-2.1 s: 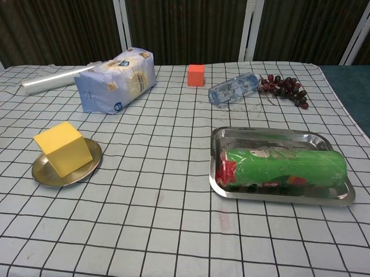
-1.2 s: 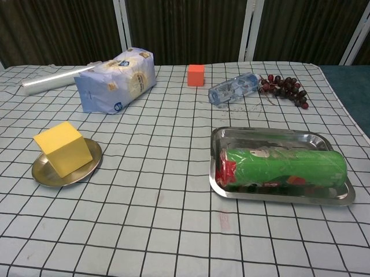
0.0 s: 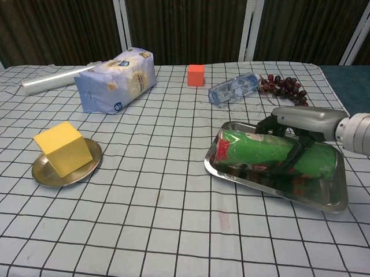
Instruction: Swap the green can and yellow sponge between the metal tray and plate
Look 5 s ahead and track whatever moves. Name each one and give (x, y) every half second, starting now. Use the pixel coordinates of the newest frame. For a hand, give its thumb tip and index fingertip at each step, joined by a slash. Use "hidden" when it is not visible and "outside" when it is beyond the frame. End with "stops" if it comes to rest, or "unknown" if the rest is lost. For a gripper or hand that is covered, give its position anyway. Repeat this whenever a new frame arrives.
green chips can: (276, 154) (225, 117) (179, 113) (162, 121) (157, 127) stops
left robot hand: outside outside outside outside outside outside (0, 162)/(19, 113) (42, 163)/(64, 118) (56, 160)/(78, 115) (66, 162)/(89, 117) (74, 163)/(97, 119)
right robot hand: (271, 171)/(256, 134) (217, 134)/(210, 98) (176, 128)/(170, 96) (174, 131)/(161, 91) (191, 132)/(165, 75) outside outside outside outside outside outside

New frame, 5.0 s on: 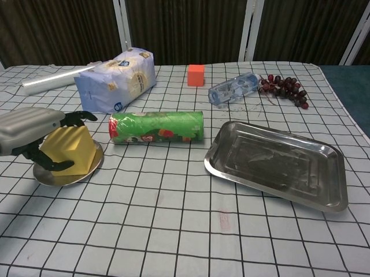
green chips can: (156, 127) (156, 127) (156, 127) (156, 127) (156, 127) (156, 127) (156, 127) (154, 124) (147, 110) (69, 124) (56, 137)
yellow sponge cube: (68, 150) (72, 137) (125, 165) (138, 173) stops
left robot hand: (74, 163)/(97, 119) (80, 149)/(98, 113) (135, 180)/(154, 140) (137, 186)/(165, 141) (125, 162)/(156, 112) (126, 123)/(151, 76) (146, 136)/(169, 95) (141, 142)/(163, 105) (135, 126)/(149, 93) (61, 142)/(75, 106) (47, 155)/(63, 119)

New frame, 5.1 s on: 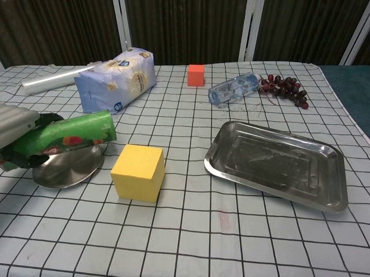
green chips can: (57, 140) (49, 142) stops
yellow sponge cube: (139, 173) (139, 173) (139, 173) (139, 173) (139, 173) (139, 173) (139, 173) (136, 173) (133, 173) (129, 170) (134, 163)
left robot hand: (49, 158)/(64, 121) (28, 147)/(47, 105) (0, 121)/(3, 81) outside outside outside outside outside outside outside outside
right robot hand: outside outside outside outside (261, 217)/(220, 141) (190, 210)/(161, 140) (157, 204)/(137, 143) (152, 193)/(143, 149) (146, 192)/(140, 148) (141, 194)/(132, 142) (145, 187)/(137, 134)

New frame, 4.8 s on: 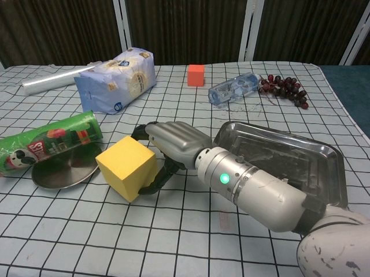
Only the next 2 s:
yellow sponge cube: (127, 168) (185, 149) (305, 122) (318, 159) (318, 162)
right robot hand: (139, 192)/(131, 140) (195, 174)/(184, 119) (312, 149)/(294, 89) (344, 182)/(305, 117) outside

